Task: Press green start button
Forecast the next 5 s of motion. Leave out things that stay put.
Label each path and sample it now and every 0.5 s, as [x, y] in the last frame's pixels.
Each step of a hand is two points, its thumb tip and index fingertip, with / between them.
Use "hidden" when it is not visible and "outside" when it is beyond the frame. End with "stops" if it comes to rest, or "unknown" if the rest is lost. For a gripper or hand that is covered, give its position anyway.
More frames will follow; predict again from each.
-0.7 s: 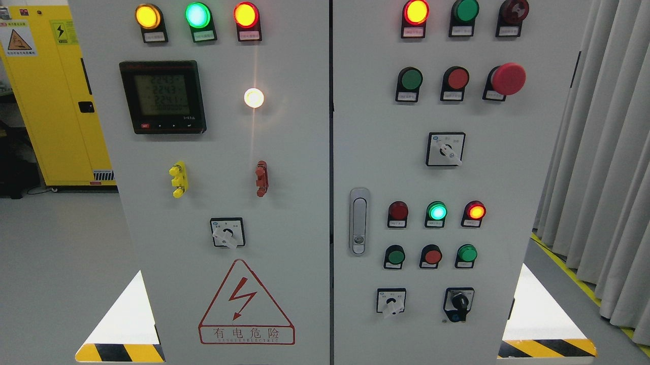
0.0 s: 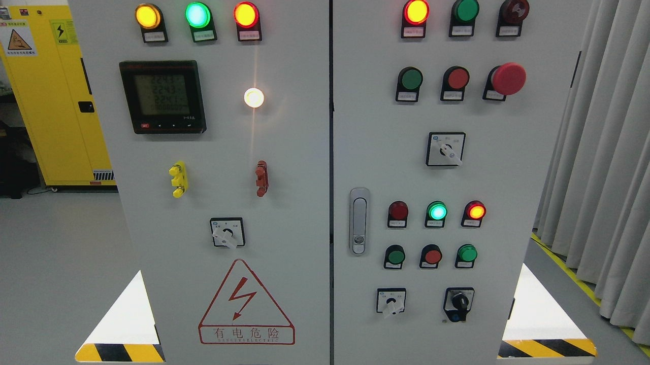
right robot hand: outside outside outside outside outside outside [410, 364]/[402, 319] [409, 351]/[402, 290] [405, 334]/[398, 271] [402, 327]/[396, 265] [401, 323]/[395, 263]

